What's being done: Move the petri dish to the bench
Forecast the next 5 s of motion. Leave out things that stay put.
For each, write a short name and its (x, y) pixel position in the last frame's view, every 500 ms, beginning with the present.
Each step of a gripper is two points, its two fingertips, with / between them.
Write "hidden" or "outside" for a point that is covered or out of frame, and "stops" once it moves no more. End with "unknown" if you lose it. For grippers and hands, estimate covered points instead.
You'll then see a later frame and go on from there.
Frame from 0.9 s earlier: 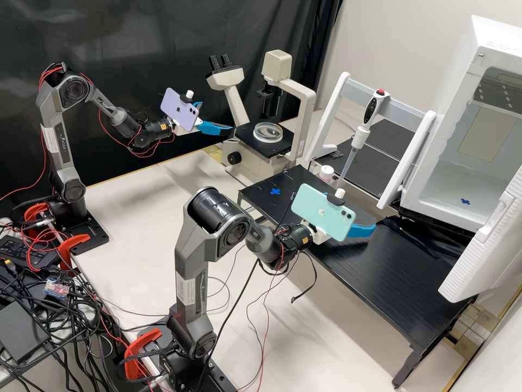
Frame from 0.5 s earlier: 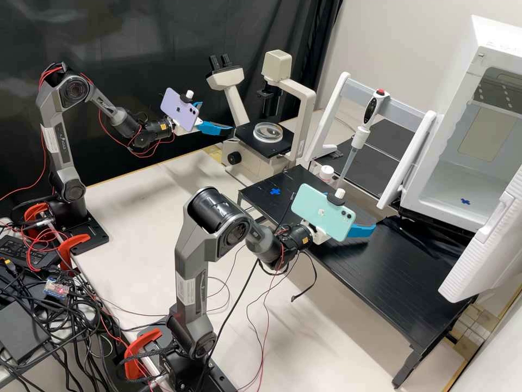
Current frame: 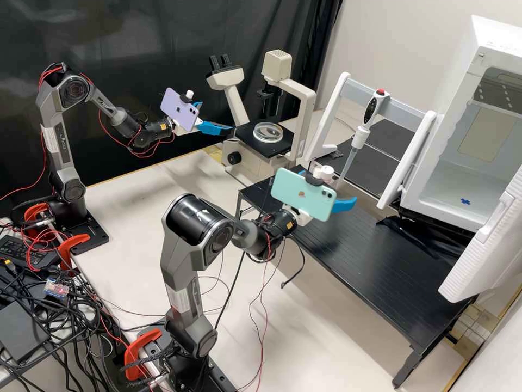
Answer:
robot's right gripper: (356, 200)/(310, 175) (302, 149)/(253, 138) (275, 124)/(227, 119) (287, 122)/(242, 113) (293, 129)/(251, 119) (286, 136)/(260, 129) (284, 143)/(259, 136) (282, 148)/(257, 141) stops

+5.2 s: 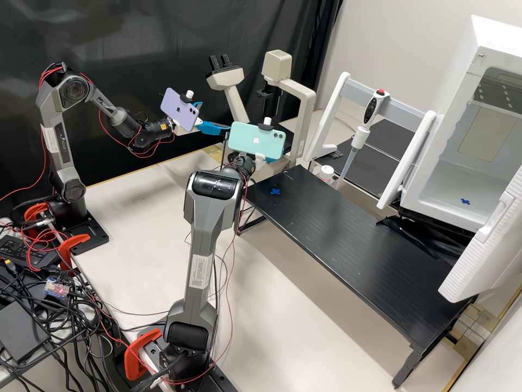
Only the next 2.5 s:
clear petri dish: hidden (281, 153) (281, 180) (280, 184) stops
robot's right gripper: (282, 148)/(255, 140) (299, 158)/(270, 146) (298, 186)/(269, 176) (297, 189)/(267, 180) (306, 196)/(260, 181) (305, 198)/(259, 183)

